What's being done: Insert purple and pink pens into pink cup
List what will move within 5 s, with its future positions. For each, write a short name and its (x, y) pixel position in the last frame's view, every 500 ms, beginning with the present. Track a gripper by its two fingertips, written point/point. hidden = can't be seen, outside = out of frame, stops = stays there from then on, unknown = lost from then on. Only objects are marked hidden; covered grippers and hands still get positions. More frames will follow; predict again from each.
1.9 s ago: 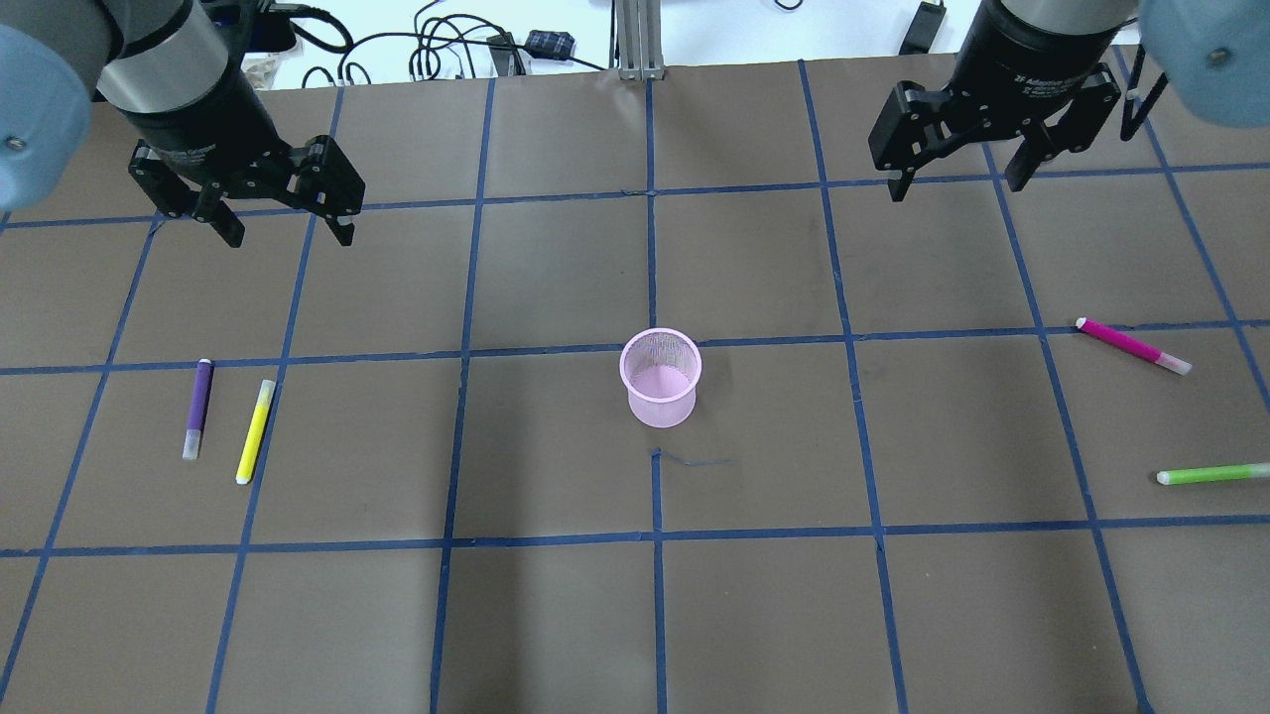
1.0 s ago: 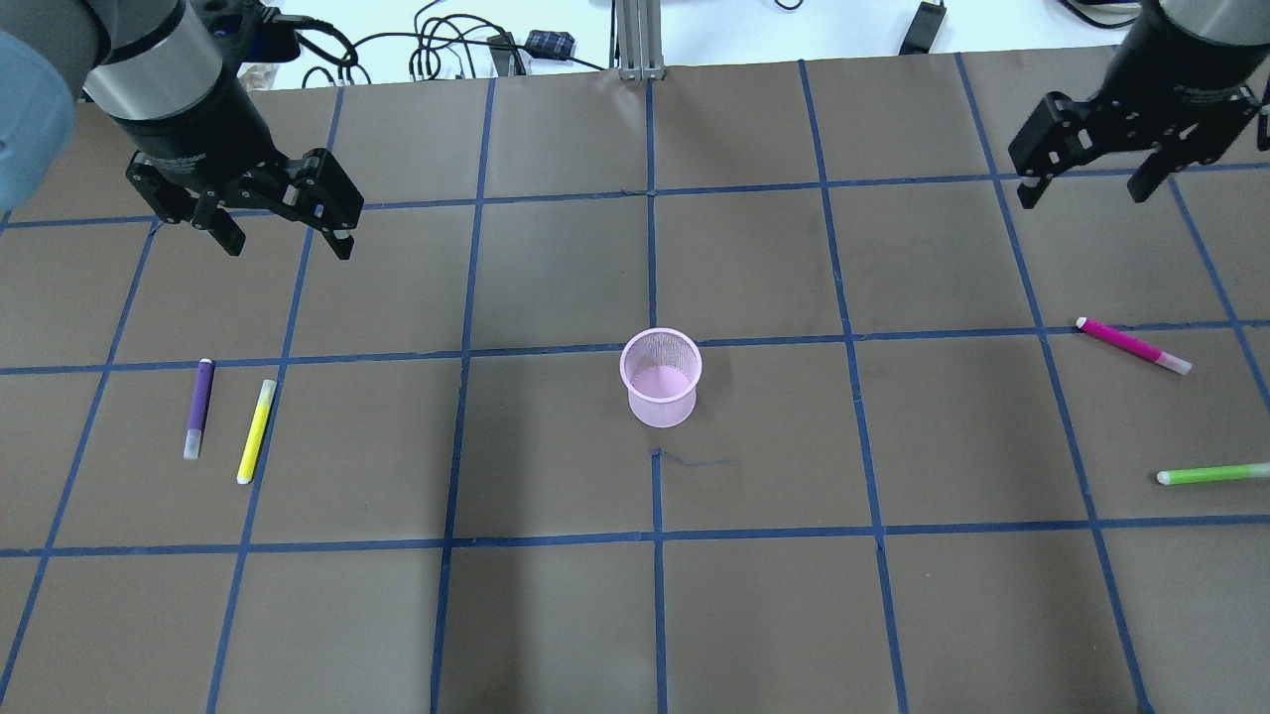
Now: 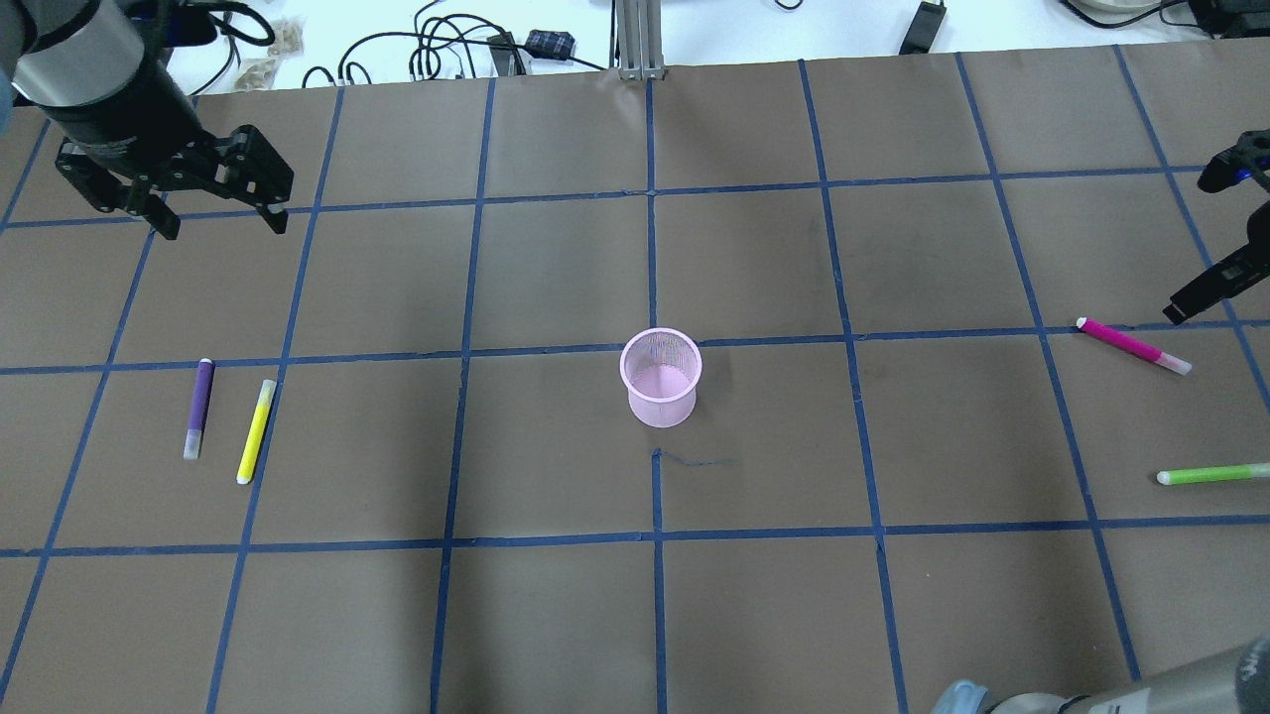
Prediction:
purple pen: (196, 409) (196, 409) (196, 409) (196, 409) (196, 409) (196, 409) (202, 409) (165, 375) (130, 312) (96, 244) (109, 242)
pink pen: (1133, 345) (1133, 345) (1133, 345) (1133, 345) (1133, 345) (1130, 350) (1138, 336) (1023, 279) (852, 255) (672, 237) (654, 280)
robot's left gripper: (179, 234)/(278, 228) (47, 271)/(140, 247) (109, 316)/(186, 302) (148, 348)/(215, 336) (178, 368)/(231, 357) (200, 373)/(226, 368) (207, 374)/(219, 372) (173, 346)/(186, 344) (101, 263)/(116, 262) (95, 196)/(112, 197) (104, 193)/(121, 194)
robot's right gripper: (1173, 312)/(1235, 278) (1108, 307)/(1158, 266) (1082, 328)/(1122, 287) (1087, 337)/(1115, 307) (1088, 339)/(1113, 313) (1093, 333)/(1105, 321) (1102, 318)/(1110, 310) (1003, 252)/(1013, 243) (788, 205)/(799, 198) (632, 195)/(647, 188) (629, 251)/(642, 243)

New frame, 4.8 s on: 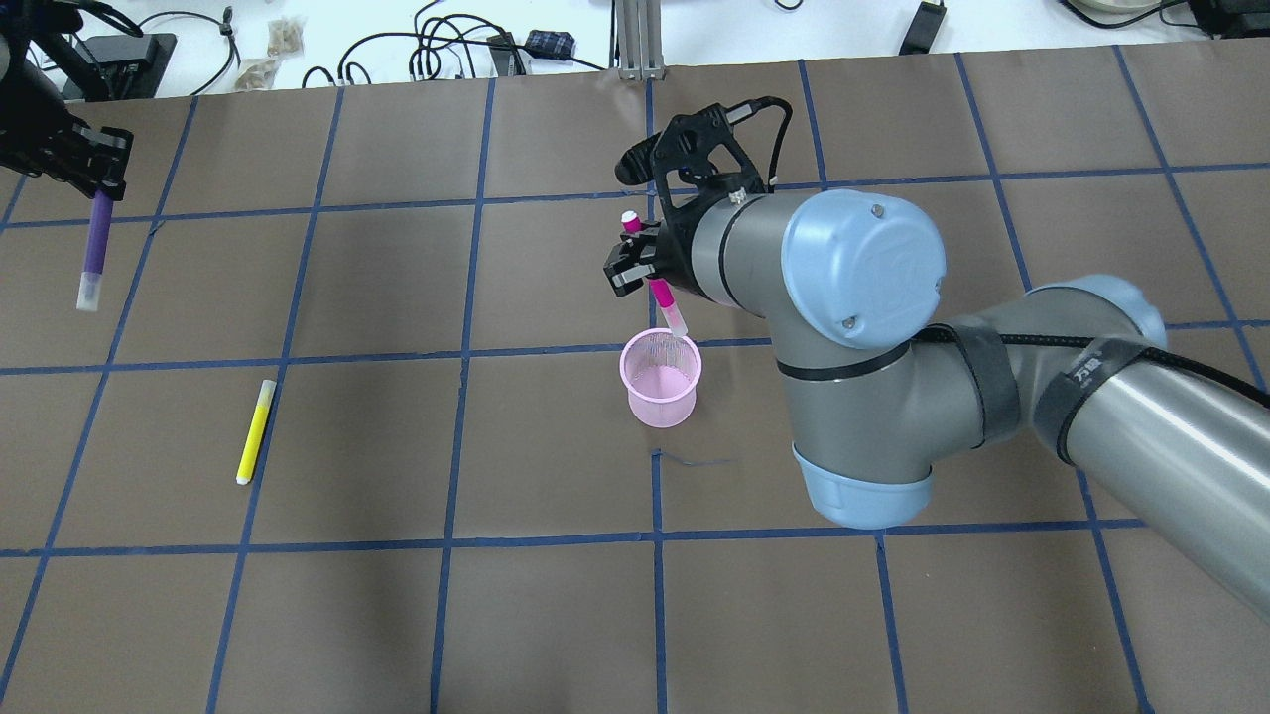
purple pen: (97, 240) (128, 245) (160, 250) (196, 249) (236, 243) (267, 239) (348, 224) (464, 219) (555, 247) (617, 272) hidden
pink pen: (655, 274) (653, 290) (652, 306) (652, 329) (655, 357) (659, 369) (659, 369) (659, 369) (659, 369) (659, 369) hidden
robot's left gripper: (102, 191)/(119, 193) (104, 196)/(122, 197) (137, 209)/(154, 209) (198, 202)/(215, 200) (226, 201)/(243, 197) (252, 200)/(268, 195) (324, 185)/(339, 178) (438, 180)/(451, 172) (526, 211)/(539, 203) (591, 235)/(604, 227) (619, 263)/(632, 256)
robot's right gripper: (629, 240)/(643, 232) (625, 257)/(638, 250) (627, 269)/(640, 263) (630, 286)/(642, 280) (624, 296)/(651, 282) (621, 288)/(690, 257) (668, 193)/(745, 163) (805, 149)/(893, 121) (843, 167)/(935, 140) stops

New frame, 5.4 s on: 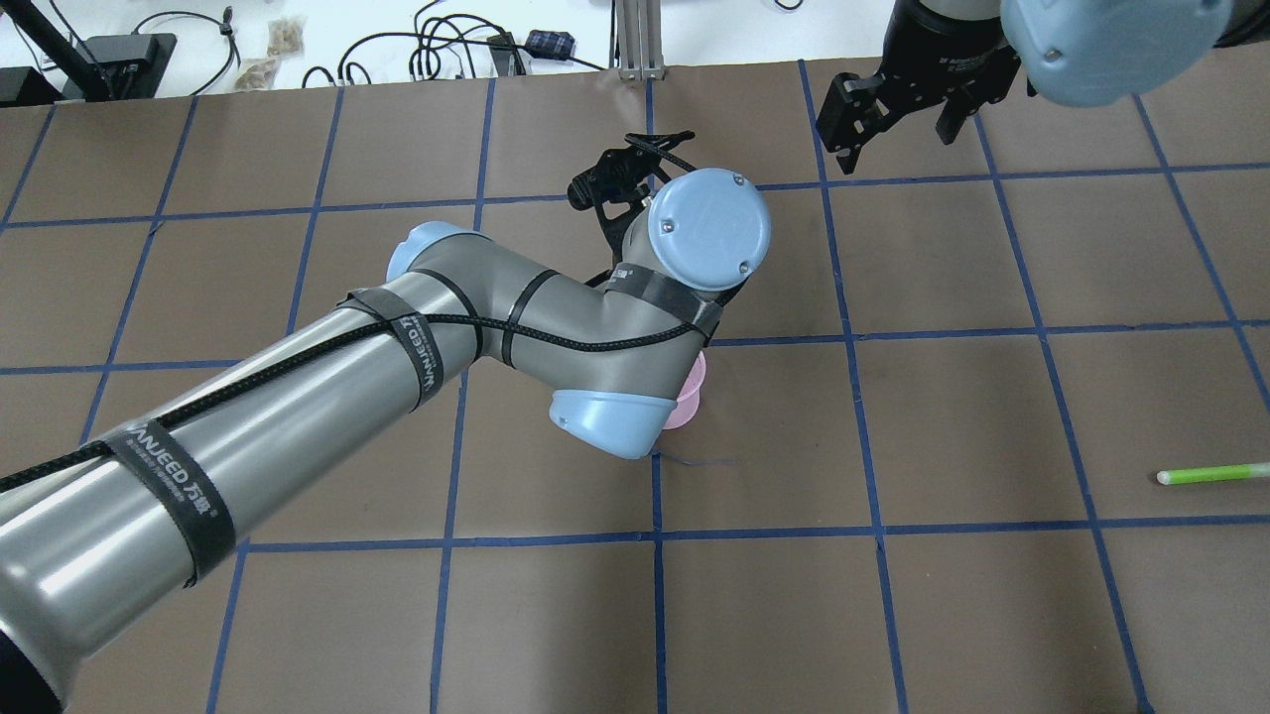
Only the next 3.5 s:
robot's left gripper: (623, 275)/(635, 268) (627, 294)/(640, 285) (611, 306)/(665, 268) (552, 261)/(628, 238) (420, 236)/(503, 223) (350, 239)/(435, 231) (282, 255)/(374, 265) (267, 270)/(362, 280)
robot's right gripper: (846, 166)/(938, 139) (848, 166)/(940, 139) (854, 164)/(946, 136) (869, 161)/(963, 136) (850, 159)/(948, 150) (858, 160)/(960, 160) (865, 159)/(967, 155) (870, 162)/(972, 154)

